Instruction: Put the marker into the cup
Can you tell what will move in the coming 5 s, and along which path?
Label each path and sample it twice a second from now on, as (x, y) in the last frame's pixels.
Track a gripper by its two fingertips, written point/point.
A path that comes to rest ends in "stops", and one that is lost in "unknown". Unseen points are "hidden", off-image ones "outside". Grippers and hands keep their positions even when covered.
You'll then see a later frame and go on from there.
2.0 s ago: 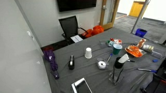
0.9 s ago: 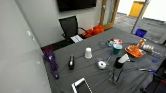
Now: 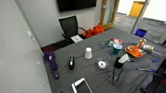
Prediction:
gripper: outside outside outside outside outside outside outside (164, 44)/outside (161, 45)/(165, 51) (156, 50)/(160, 56) (152, 55)/(156, 60)

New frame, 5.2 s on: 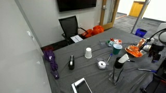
marker with blue cap: (147, 70) (147, 70) (147, 70) (147, 70) (147, 70) (147, 70) (147, 70) (147, 70) (147, 70) (146, 69) (144, 68)
gripper: (149, 57)/(153, 62) (147, 63)/(150, 68) (147, 64)/(149, 70) (146, 64)/(149, 70) (146, 66)/(148, 72) (147, 66)/(148, 72) (146, 67)/(147, 72) (147, 69)/(147, 71) (147, 69)/(147, 70) (146, 68)/(146, 69) (142, 64)/(142, 65)

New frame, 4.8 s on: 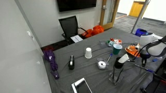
gripper: (143, 66)/(143, 67) (140, 63)/(140, 64) (141, 62)/(140, 65) (142, 64)/(141, 67) (142, 66)/(142, 69) (143, 68)/(143, 69) (143, 68)/(142, 69) (141, 67)/(141, 68) (139, 64)/(139, 65) (140, 65)/(139, 67) (140, 66)/(140, 67)

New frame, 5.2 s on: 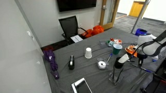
marker with blue cap: (142, 68) (142, 68) (142, 68) (142, 67) (142, 64) (139, 60) (136, 54) (132, 48) (128, 42) (124, 37) (120, 41)
gripper: (140, 66)/(140, 67) (140, 66)/(139, 69) (140, 67)/(139, 68) (139, 66)/(139, 67) (139, 63)/(138, 64) (138, 60)/(138, 61) (135, 53)/(134, 54) (130, 47)/(130, 47) (128, 40)/(128, 41) (125, 36)/(124, 36) (120, 41)/(119, 41)

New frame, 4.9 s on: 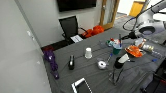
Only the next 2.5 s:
marker with blue cap: (120, 40) (118, 45) (116, 49) (116, 50) (115, 51) (115, 53)
green plastic cup: (117, 49) (117, 49) (117, 50) (116, 50) (114, 51) (113, 52)
marker with blue cap: (109, 58) (109, 58) (109, 58) (109, 58) (108, 58) (106, 57)
gripper: (121, 40)/(120, 40) (118, 44)/(117, 44) (116, 47)/(116, 48) (117, 48)/(115, 49) (118, 49)/(117, 50) (118, 50)/(118, 50)

